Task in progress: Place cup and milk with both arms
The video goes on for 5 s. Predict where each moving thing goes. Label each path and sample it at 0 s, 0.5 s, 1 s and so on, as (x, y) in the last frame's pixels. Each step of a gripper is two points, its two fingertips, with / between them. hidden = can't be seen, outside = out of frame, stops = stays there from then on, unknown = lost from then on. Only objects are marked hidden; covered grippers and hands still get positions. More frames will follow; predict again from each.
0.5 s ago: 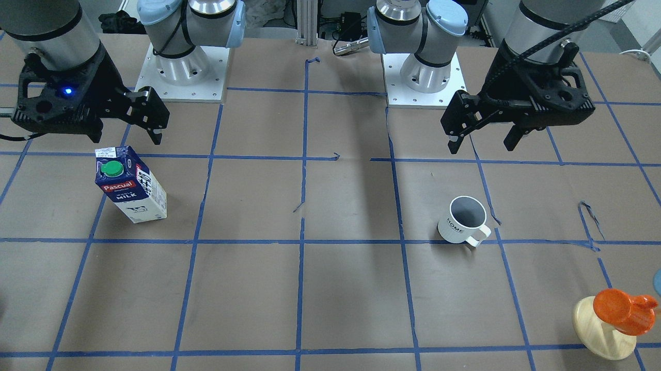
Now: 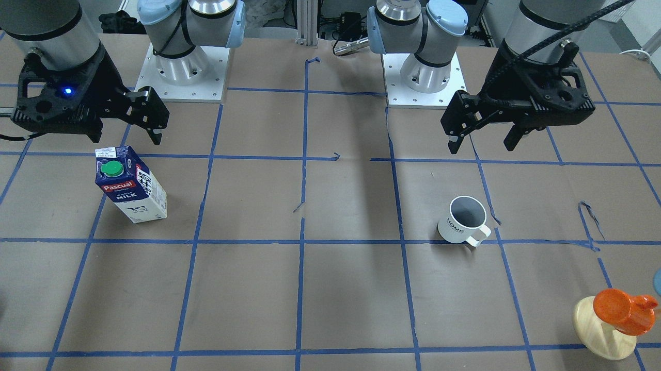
white mug: (464, 221) (464, 221) (464, 221) (464, 221) (464, 221) (464, 221) (464, 221) (464, 221) (448, 219) (408, 215) (368, 211)
robot's left gripper: (505, 149)/(456, 151) (505, 149)/(456, 151) (505, 149)/(456, 151) (505, 149)/(455, 151) (529, 156)/(482, 159) (542, 186)/(505, 190) (517, 209)/(484, 212) (498, 217)/(470, 220) (483, 220)/(475, 221) (475, 218)/(474, 218) (402, 212)/(400, 212)
robot's right gripper: (157, 141)/(101, 138) (157, 141)/(101, 138) (157, 141)/(101, 138) (157, 141)/(101, 139) (156, 143)/(101, 142) (145, 147)/(92, 153) (132, 161)/(84, 170) (134, 165)/(88, 175) (139, 164)/(96, 174) (140, 165)/(100, 174) (136, 167)/(103, 174)

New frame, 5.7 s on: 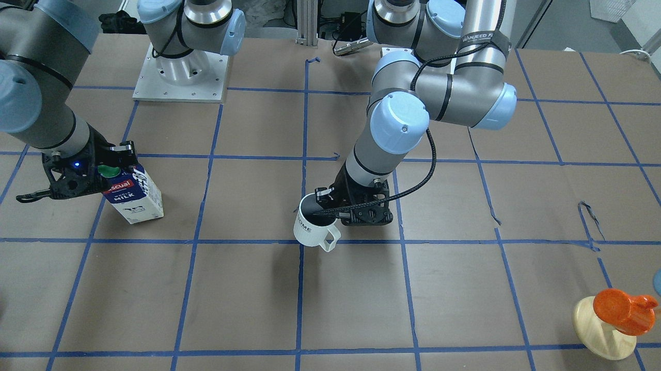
blue and white milk carton: (129, 187) (129, 193) (156, 199) (188, 204) (224, 208) (260, 212) (266, 213) stops
robot's left gripper: (333, 219)/(332, 219) (325, 225)/(323, 225) (334, 224)/(316, 224) (399, 223)/(364, 223) (474, 204)/(431, 200) (493, 179)/(447, 175) (502, 159)/(453, 158) (499, 160)/(450, 160) stops
robot's right gripper: (130, 169)/(104, 173) (126, 174)/(100, 175) (153, 180)/(127, 178) (203, 191)/(177, 187) (245, 195)/(220, 191) (269, 199)/(244, 196) (275, 200)/(249, 198) (277, 199)/(247, 197) (277, 196)/(240, 193) (260, 160)/(210, 157) (190, 143)/(135, 143)

